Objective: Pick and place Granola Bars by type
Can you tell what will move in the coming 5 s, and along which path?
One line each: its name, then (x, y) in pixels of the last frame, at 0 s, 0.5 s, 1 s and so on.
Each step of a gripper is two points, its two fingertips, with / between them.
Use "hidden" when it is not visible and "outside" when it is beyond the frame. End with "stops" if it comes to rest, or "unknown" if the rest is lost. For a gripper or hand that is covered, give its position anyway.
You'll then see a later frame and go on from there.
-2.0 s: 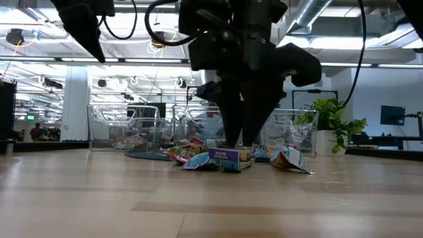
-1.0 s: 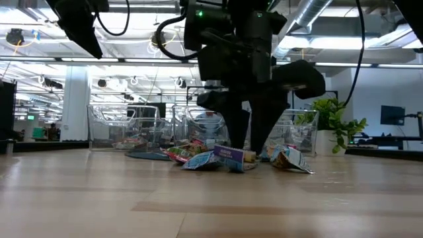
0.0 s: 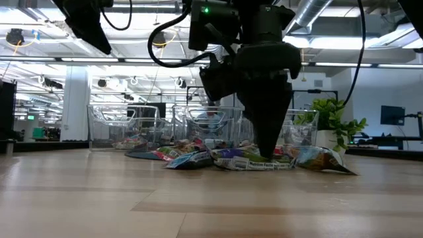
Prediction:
purple and green granola bar: (251, 161) (240, 158) (230, 157) (225, 158) (229, 158) (234, 158) (235, 158) (232, 141) (235, 107) (254, 84) (269, 73)
purple and green granola bar: (192, 160) (187, 159) (183, 158) (183, 158) (184, 158) (185, 158) (187, 158) (189, 158) stops
robot's left gripper: (110, 53)/(111, 51) (111, 52)/(112, 49) (111, 53)/(112, 49) (111, 53)/(112, 49) (111, 53)/(112, 49) (111, 52)/(112, 49) (111, 52)/(112, 49) (112, 52)/(112, 49) (116, 49)/(116, 46) (121, 46)/(121, 43) (123, 44)/(125, 39)
robot's right gripper: (267, 159)/(266, 160) (259, 153)/(261, 154) (241, 141)/(241, 141) (224, 138)/(225, 144) (241, 147)/(232, 150) (250, 161)/(245, 160) (251, 161)/(250, 161) (247, 148)/(246, 149) (234, 83)/(236, 87) (255, 40)/(258, 42) (273, 74)/(276, 74)

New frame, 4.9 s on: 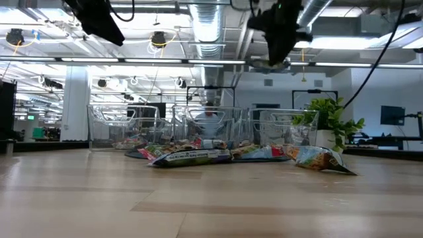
purple and green granola bar: (268, 65) (271, 103) (273, 125) (274, 143) stops
robot's left gripper: (122, 44)/(124, 41) (127, 40)/(131, 34) (128, 38)/(132, 30) (147, 38)/(147, 26) (172, 74)/(174, 67) (181, 104)/(184, 101) (181, 110)/(185, 109) (181, 139)/(185, 140) (177, 150)/(180, 152) (176, 158)/(181, 161) (175, 160)/(176, 161)
robot's right gripper: (272, 66)/(275, 67) (278, 102)/(281, 102) (274, 91)/(283, 92) (271, 31)/(274, 37) (286, 8)/(288, 14) (295, 0)/(293, 5) outside/(315, 2) outside/(322, 6) stops

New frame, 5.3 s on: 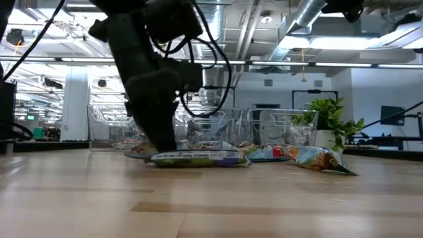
red granola bar: (161, 150) (157, 104) (163, 64) (145, 86) (127, 118) (125, 136) stops
robot's left gripper: (175, 157)/(175, 157) (158, 109)/(158, 109) (163, 61)/(163, 61) (137, 86)/(137, 87) (125, 114)/(125, 115) (124, 109)/(124, 113) (129, 65)/(131, 65) (122, 9)/(123, 1) (124, 17)/(126, 11) (129, 26)/(130, 20) (129, 26)/(130, 20)
robot's right gripper: (325, 2)/(321, 11) (321, 8)/(318, 16) (311, 20)/(309, 27) (298, 23)/(297, 31) (292, 15)/(292, 24) (284, 23)/(285, 32) (273, 55)/(273, 62) (280, 105)/(282, 111) (316, 116)/(326, 121) (304, 114)/(323, 123) (300, 160)/(327, 169)

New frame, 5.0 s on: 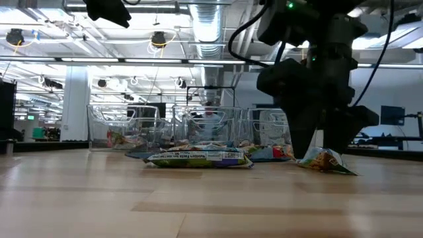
orange and blue granola bar: (319, 160) (317, 159) (316, 158) (315, 158) (254, 51) (231, 59) (208, 68) (203, 93) (207, 116) (206, 139) (206, 139)
robot's left gripper: (129, 26)/(130, 20) (129, 26)/(131, 20) (129, 26)/(131, 20) (129, 26)/(131, 20) (129, 26)/(130, 20) (129, 26)/(130, 20) (130, 26)/(132, 19) (131, 24)/(134, 17) (132, 23)/(135, 16) (135, 19)/(136, 8) (164, 40)/(162, 31)
robot's right gripper: (300, 160)/(327, 169) (307, 170)/(327, 174) (324, 173)/(327, 173) (326, 171)/(327, 171) (253, 56)/(254, 64) (219, 37)/(221, 43) (202, 67)/(205, 71) (196, 91)/(199, 96) (195, 90)/(203, 101) (201, 42)/(207, 56) (254, 31)/(255, 42)

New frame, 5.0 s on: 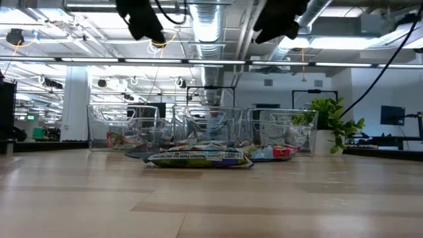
purple and green granola bar: (198, 159) (198, 159) (198, 159) (198, 159) (199, 159) (202, 155) (206, 150) (213, 146) (236, 142) (258, 138) (276, 135)
robot's left gripper: (164, 40)/(162, 31) (167, 92)/(161, 83) (171, 97)/(166, 88) (150, 99)/(143, 90) (151, 95)/(143, 87) (152, 95)/(144, 86) (153, 96)/(146, 88) (154, 96)/(145, 88) (156, 98)/(147, 92) (163, 98)/(157, 94) (161, 99)/(156, 95)
robot's right gripper: (254, 31)/(255, 42) (279, 43)/(280, 49) (269, 48)/(265, 54) (219, 96)/(214, 103) (207, 144)/(203, 145) (200, 144)/(201, 143) (212, 163)/(213, 160) (211, 135)/(211, 136) (250, 64)/(252, 67) (272, 88)/(275, 89) (271, 118)/(280, 119)

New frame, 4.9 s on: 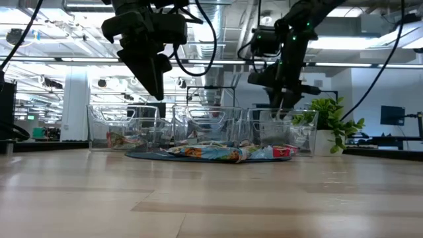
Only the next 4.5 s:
orange and blue granola bar: (206, 153) (206, 153) (206, 153) (207, 153) (208, 153) (222, 109) (237, 65) (202, 119) (208, 139) (208, 141)
robot's left gripper: (161, 99)/(156, 94) (173, 96)/(169, 93) (214, 89)/(212, 85) (218, 140)/(213, 141) (209, 152)/(206, 156) (205, 151)/(204, 151) (234, 71)/(235, 71) (199, 99)/(201, 100) (195, 89)/(198, 88) (169, 53)/(173, 53)
robot's right gripper: (273, 118)/(280, 119) (259, 78)/(269, 81) (282, 15)/(285, 23) outside/(319, 3) outside/(321, 1) outside/(320, 1) outside/(320, 2) (309, 12)/(311, 17) (304, 20)/(307, 24) (307, 23)/(310, 26)

